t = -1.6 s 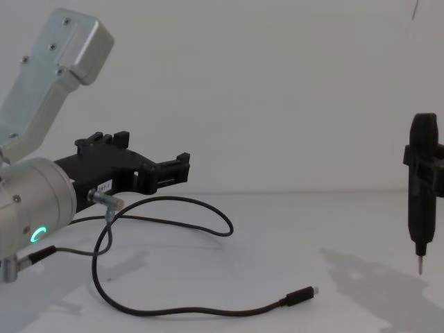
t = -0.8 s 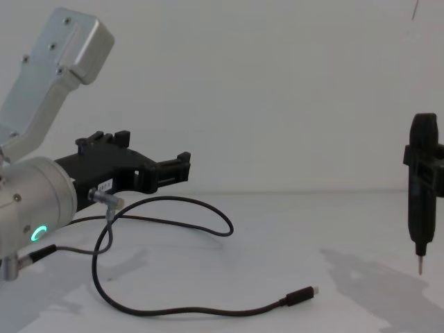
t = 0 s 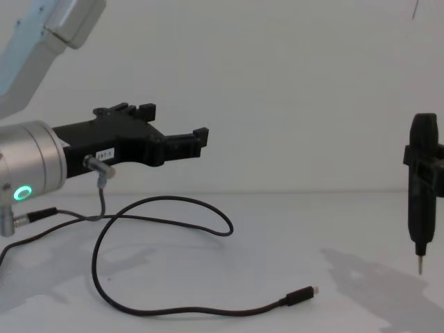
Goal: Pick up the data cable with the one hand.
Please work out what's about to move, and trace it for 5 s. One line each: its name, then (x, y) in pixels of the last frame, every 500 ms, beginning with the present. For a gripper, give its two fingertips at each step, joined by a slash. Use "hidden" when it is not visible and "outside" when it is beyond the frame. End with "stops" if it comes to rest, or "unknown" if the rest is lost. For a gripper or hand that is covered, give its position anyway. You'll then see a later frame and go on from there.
left gripper: (203, 136)/(150, 112) (194, 172)/(156, 142) (185, 208)/(162, 172) (175, 244)/(166, 203) (161, 283)/(158, 235) (155, 321)/(158, 266) (171, 323)/(170, 270) (192, 306)/(185, 259) (206, 301)/(197, 257) (209, 300)/(198, 258) (202, 302)/(193, 260)

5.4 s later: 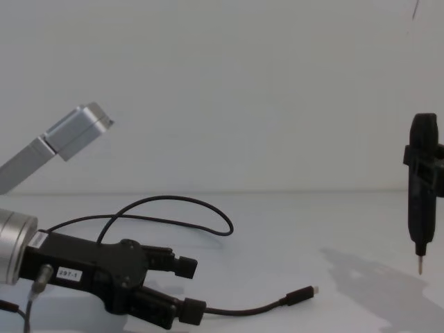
black data cable: (161, 259) (161, 259) (161, 259) (157, 259) (156, 246) (158, 219) (156, 210) stops
black voltage tester pen: (423, 185) (423, 185) (423, 185) (423, 185) (423, 185) (423, 185) (422, 180) (414, 153) (386, 118) (357, 84) (334, 84)
left gripper: (203, 313)/(194, 269) (200, 322)/(194, 279) (197, 321)/(194, 292) (192, 316)/(193, 300) (192, 289)/(194, 280) (193, 242)/(195, 233) (184, 224)/(186, 215) (181, 224)/(183, 216) stops
right gripper: (407, 155)/(432, 153) (407, 155)/(432, 153) (407, 155)/(432, 153) (407, 155)/(432, 153) (407, 155)/(432, 153) (407, 155)/(432, 153) (407, 150)/(431, 148) (401, 122)/(425, 122) (377, 86)/(399, 89) (353, 49)/(374, 55) (330, 47)/(348, 53)

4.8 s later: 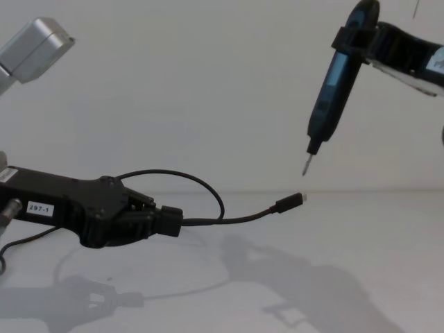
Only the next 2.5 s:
black voltage tester pen: (341, 76) (323, 96) (328, 97) (330, 100) (331, 103) (333, 106)
right gripper: (338, 38)/(357, 45) (318, 61)/(335, 65) (322, 64)/(339, 68) (323, 66)/(340, 70) (324, 69)/(342, 72) (325, 71)/(343, 74)

